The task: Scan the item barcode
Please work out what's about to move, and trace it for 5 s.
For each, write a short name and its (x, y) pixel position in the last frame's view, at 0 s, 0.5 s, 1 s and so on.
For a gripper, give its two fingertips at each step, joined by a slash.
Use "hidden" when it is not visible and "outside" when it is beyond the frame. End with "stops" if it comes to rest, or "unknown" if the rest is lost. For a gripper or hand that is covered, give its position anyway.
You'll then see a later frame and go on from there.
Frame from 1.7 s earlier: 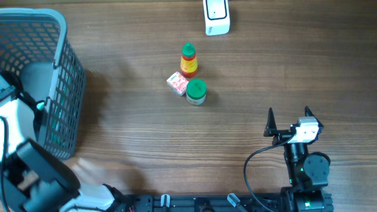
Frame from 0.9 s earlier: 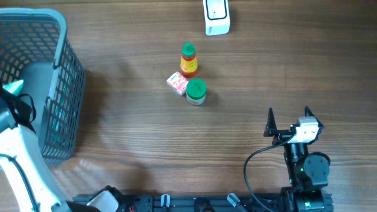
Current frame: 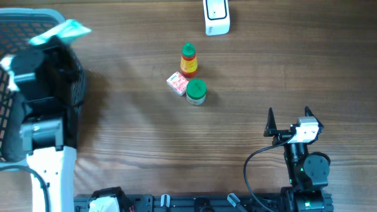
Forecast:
light teal wipes pack: (60, 34) (129, 62) (168, 86) (171, 97) (169, 104) stops
robot's left gripper: (58, 37)/(58, 37) (138, 56)/(138, 56) (169, 87)/(169, 87) (171, 99)/(182, 81) (135, 60)/(143, 30) (38, 29)/outside outside (2, 76)/outside (24, 78)/outside (46, 96)/(13, 84) (69, 108)/(45, 99)

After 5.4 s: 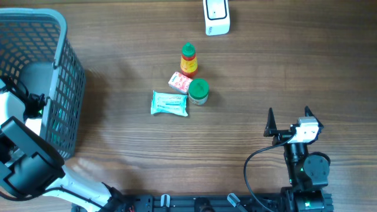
red stick sachet: hidden hidden hidden (55, 85) (47, 65) (40, 44) (97, 49) (165, 66) (187, 75) (209, 84) (222, 93)
robot's left gripper: (73, 114)/(52, 107) (67, 115)/(55, 110) (61, 115)/(58, 114) (60, 96)/(60, 96) (39, 80)/(39, 80) (9, 48)/(9, 48) (116, 40)/(116, 40) (158, 73)/(159, 73) (183, 85)/(183, 85) (222, 79)/(222, 79) (222, 90)/(222, 91)

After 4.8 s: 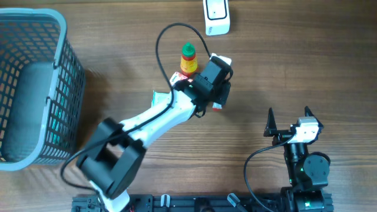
red stick sachet: (221, 90) (223, 96) stops
robot's left gripper: (221, 87)/(221, 87) (221, 90)/(226, 92) (218, 88)/(229, 93) (213, 61)/(233, 68) (131, 13)/(158, 4) (41, 25)/(37, 1) (22, 64)/outside (21, 76)/outside (14, 64)/outside (46, 82)/(13, 67) (30, 95)/(26, 64)

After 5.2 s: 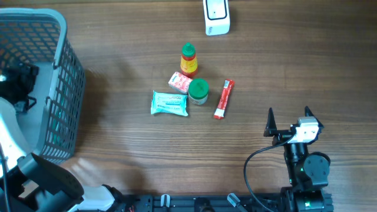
large green and white flat package: (58, 112) (59, 112) (60, 112) (61, 112) (61, 112) (62, 112) (61, 110) (53, 107) stops
robot's left gripper: (28, 97)/(37, 69) (25, 86)/(55, 78) (36, 87)/(65, 86) (34, 81)/(56, 77) (47, 89)/(63, 83) (49, 89)/(65, 83) (61, 84)/(79, 82) (38, 92)/(65, 89) (33, 96)/(61, 92) (49, 108)/(73, 103) (59, 104)/(61, 104)

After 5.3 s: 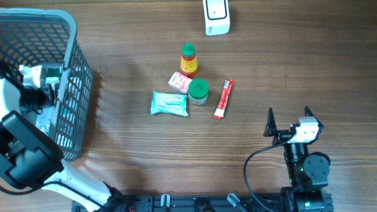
large green and white flat package: (55, 107) (55, 106) (55, 106) (55, 105) (50, 99) (25, 58) (54, 33) (110, 43) (150, 58) (168, 84) (170, 98)
robot's left gripper: (43, 103)/(69, 97) (52, 92)/(78, 90) (55, 96)/(81, 95) (68, 96)/(69, 96) (56, 88)/(56, 88) (16, 39)/(16, 39) (47, 1)/(48, 1) (115, 15)/(115, 15) (148, 36)/(148, 36) (162, 70)/(162, 70) (162, 81)/(166, 79)

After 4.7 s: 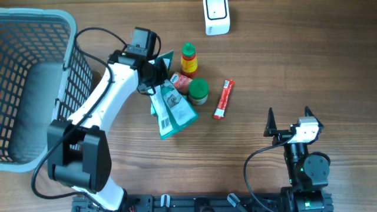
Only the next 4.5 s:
robot's left gripper: (162, 79)/(162, 79) (154, 87)/(169, 81) (145, 84)/(175, 80) (125, 111)/(156, 109) (131, 113)/(162, 118) (134, 113)/(164, 118) stops
robot's right gripper: (271, 109)/(304, 107) (271, 109)/(304, 107) (271, 109)/(304, 107) (271, 109)/(304, 107) (271, 109)/(304, 107) (271, 109)/(304, 107) (261, 111)/(280, 109) (259, 109)/(269, 119) (240, 91)/(252, 106) (222, 94)/(234, 102)

